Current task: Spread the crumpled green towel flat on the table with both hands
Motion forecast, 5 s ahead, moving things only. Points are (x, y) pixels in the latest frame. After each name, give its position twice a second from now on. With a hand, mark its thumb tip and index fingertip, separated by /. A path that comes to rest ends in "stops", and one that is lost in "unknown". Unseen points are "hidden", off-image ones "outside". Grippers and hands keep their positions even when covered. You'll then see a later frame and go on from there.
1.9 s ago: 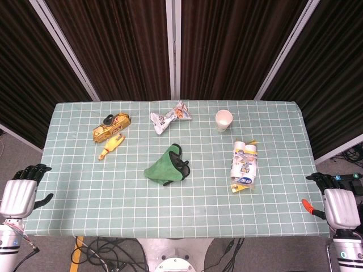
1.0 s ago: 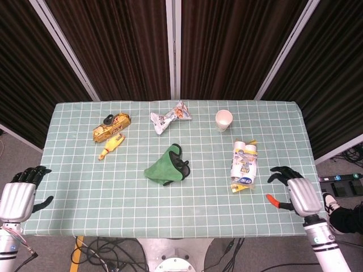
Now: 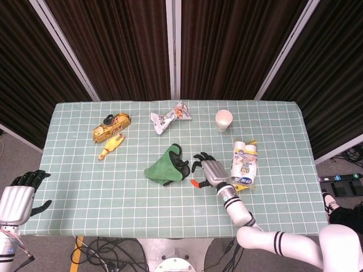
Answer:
green and gray towel: (167, 167) (167, 167) (168, 166) (171, 165) (167, 165) (166, 165) (168, 156) (154, 167) (158, 172) stops
left robot hand: (51, 201)/(50, 175) (50, 201)/(50, 175) (48, 202)/(47, 176) (52, 199)/(51, 173) (65, 192)/(66, 165) (85, 186)/(87, 160) (94, 180)/(96, 156) (93, 180)/(95, 155) (105, 180)/(107, 156) (110, 182)/(111, 160) (113, 186)/(115, 164)
right robot hand: (191, 181)/(192, 171) (178, 178)/(178, 166) (178, 177)/(178, 168) (179, 164)/(178, 157) (162, 162)/(157, 154) (165, 153)/(161, 148) (153, 141)/(149, 136) (140, 158)/(135, 155) (147, 153)/(144, 149) (144, 159)/(140, 155) (145, 162)/(140, 159)

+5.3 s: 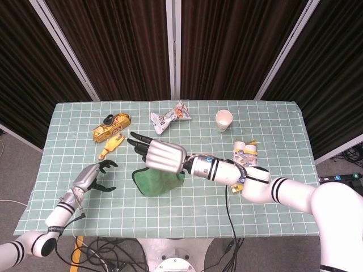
green and gray towel: (158, 177) (158, 178) (158, 177) (157, 177) (157, 177) (157, 176) (156, 166) (151, 153) (153, 147) (152, 144) (153, 154)
left robot hand: (115, 188)/(117, 166) (134, 190)/(136, 169) (140, 200)/(140, 176) (135, 198)/(136, 177) (137, 192)/(135, 177) (136, 187)/(133, 177) (127, 174)/(125, 168) (114, 154)/(112, 147) (110, 150)/(108, 143) (109, 148)/(107, 142) (114, 169)/(113, 161)
right robot hand: (149, 163)/(145, 159) (150, 159)/(145, 156) (154, 156)/(150, 152) (158, 156)/(154, 151) (158, 156)/(154, 151) (159, 156)/(155, 153) (170, 150)/(165, 145) (177, 140)/(172, 136) (182, 136)/(177, 132) (182, 134)/(177, 130) (185, 154)/(181, 150)

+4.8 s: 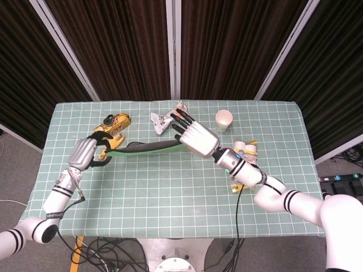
green and gray towel: (151, 147) (156, 165) (158, 172) (158, 176) (160, 180) stops
left robot hand: (111, 157)/(109, 150) (119, 186)/(118, 178) (122, 200)/(121, 193) (123, 203)/(123, 196) (124, 207)/(127, 197) (127, 212)/(133, 197) (122, 203)/(126, 182) (105, 187)/(106, 164) (99, 184)/(100, 160) (61, 180)/(56, 157) (53, 197)/(49, 173)
right robot hand: (183, 143)/(178, 139) (189, 171)/(184, 168) (189, 189)/(185, 185) (186, 199)/(181, 196) (187, 205)/(181, 199) (191, 213)/(177, 196) (196, 203)/(180, 183) (197, 205)/(182, 187) (206, 196)/(192, 178) (269, 177)/(261, 144) (304, 194)/(314, 158)

